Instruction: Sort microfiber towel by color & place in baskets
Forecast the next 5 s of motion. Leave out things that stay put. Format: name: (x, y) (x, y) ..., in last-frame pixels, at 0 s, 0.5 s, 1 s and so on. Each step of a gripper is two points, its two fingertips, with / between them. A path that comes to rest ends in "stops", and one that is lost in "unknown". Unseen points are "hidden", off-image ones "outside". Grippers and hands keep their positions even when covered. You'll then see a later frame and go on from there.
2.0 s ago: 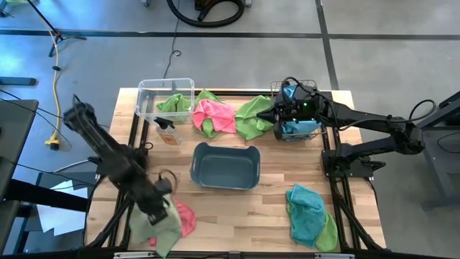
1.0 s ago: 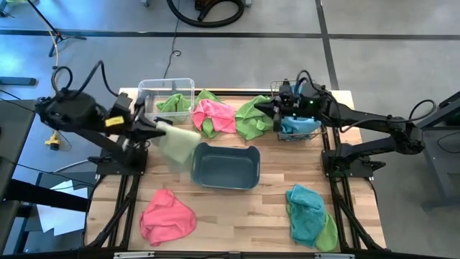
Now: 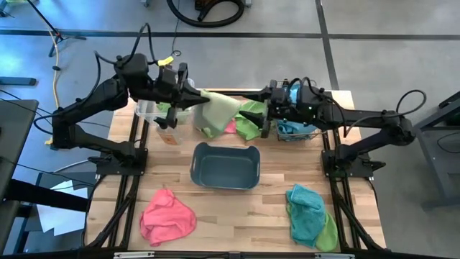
pale sage green towel: (216, 113) (214, 117) (215, 110) (216, 107) (219, 107) (224, 116) (230, 129) (233, 140) (225, 144) (226, 159) (232, 169)
robot's left gripper: (209, 99)/(209, 99) (209, 91)/(209, 91) (218, 86)/(218, 86) (222, 84)/(222, 84) (220, 82)/(220, 86) (194, 85)/(195, 95) (188, 99)/(189, 107) (186, 104)/(185, 111) (178, 101)/(177, 111) (177, 101)/(176, 110) (174, 94)/(172, 103)
robot's right gripper: (239, 112)/(242, 97) (223, 121)/(224, 104) (209, 121)/(210, 104) (207, 114)/(209, 101) (210, 107)/(210, 106) (234, 99)/(234, 99) (233, 143)/(233, 143) (231, 145)/(231, 145) (220, 144)/(220, 144) (222, 161)/(222, 161) (232, 167)/(232, 167)

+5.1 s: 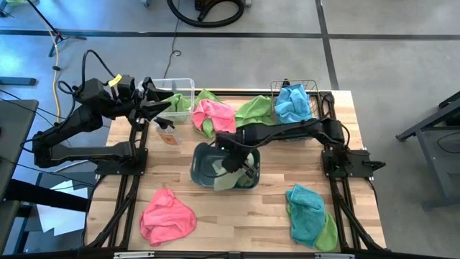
robot's right gripper: (233, 167)/(233, 167) (229, 168)/(229, 168) (231, 169)/(231, 169) (228, 171)/(225, 168) (235, 170)/(227, 163) (237, 167)/(229, 160) (239, 159)/(233, 149) (259, 168)/(256, 157) (285, 174)/(285, 164) (304, 197)/(308, 188) (302, 206)/(306, 197)

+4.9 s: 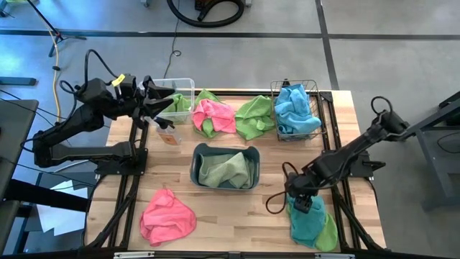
teal towel: (306, 215) (306, 215) (307, 216) (310, 196) (291, 160) (257, 141) (243, 123) (256, 115) (268, 107) (277, 106) (286, 106)
robot's left gripper: (175, 91)/(174, 99) (178, 92)/(178, 100) (178, 92)/(177, 100) (178, 91)/(177, 99) (175, 87)/(174, 95) (175, 86)/(173, 95) (183, 94)/(182, 105) (193, 102)/(192, 114) (193, 102)/(192, 114) (193, 95)/(193, 106) (193, 96)/(194, 107)
robot's right gripper: (303, 205)/(306, 196) (303, 206)/(307, 197) (308, 203)/(308, 202) (313, 176)/(313, 176) (298, 142)/(298, 142) (256, 133)/(256, 133) (248, 106)/(248, 106) (245, 109)/(245, 109) (267, 92)/(267, 92) (298, 62)/(298, 62) (303, 81)/(303, 81)

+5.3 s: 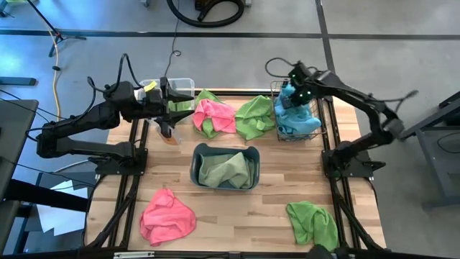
robot's left gripper: (194, 99)/(195, 110) (193, 98)/(195, 109) (193, 96)/(195, 107) (193, 97)/(195, 108) (193, 97)/(195, 108) (193, 99)/(195, 110) (194, 102)/(195, 113) (205, 115)/(206, 123) (206, 121)/(206, 131) (193, 126)/(192, 136) (181, 94)/(186, 101)
robot's right gripper: (294, 102)/(294, 102) (288, 115)/(288, 115) (287, 114)/(291, 113) (295, 109)/(301, 107) (298, 104)/(305, 102) (277, 79)/(281, 77) (242, 104)/(244, 99) (251, 123)/(250, 114) stops

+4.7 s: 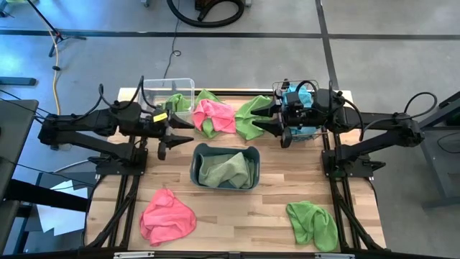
bright green towel: (174, 107) (174, 107) (174, 107) (174, 107) (174, 107) (174, 108) (173, 109) (173, 93) (166, 67) (177, 78) (205, 116)
robot's left gripper: (194, 127)/(194, 138) (172, 85)/(177, 90) (169, 91)/(175, 95) (170, 90)/(178, 95) (170, 94)/(178, 99) (171, 98)/(180, 103) (172, 100)/(176, 102) (167, 81)/(167, 81) (151, 52)/(151, 52) (164, 60)/(164, 60) (196, 97)/(196, 97)
robot's right gripper: (252, 123)/(251, 113) (252, 123)/(251, 114) (251, 121)/(251, 112) (250, 122)/(250, 114) (246, 126)/(246, 118) (246, 127)/(246, 119) (246, 127)/(246, 119) (246, 127)/(246, 119) (246, 127)/(246, 119) (249, 121)/(248, 112) (265, 113)/(263, 103)

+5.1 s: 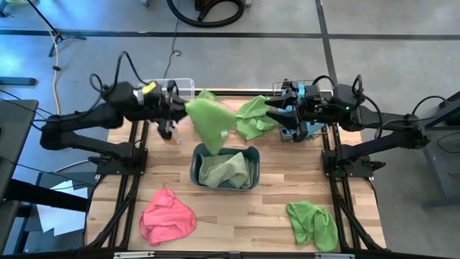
bright green towel: (211, 124) (213, 136) (226, 142) (234, 157) (224, 172) stops
robot's left gripper: (200, 105)/(200, 105) (201, 113)/(201, 113) (225, 126)/(225, 126) (229, 152)/(229, 152) (220, 159)/(220, 159) (221, 162)/(221, 162) (222, 169)/(222, 169) (224, 167)/(226, 172) (223, 162)/(226, 171) (223, 164)/(226, 173) (221, 157)/(223, 166)
robot's right gripper: (266, 113)/(265, 103) (266, 113)/(265, 103) (266, 113)/(265, 103) (265, 114)/(264, 105) (264, 117)/(263, 107) (263, 118)/(263, 109) stops

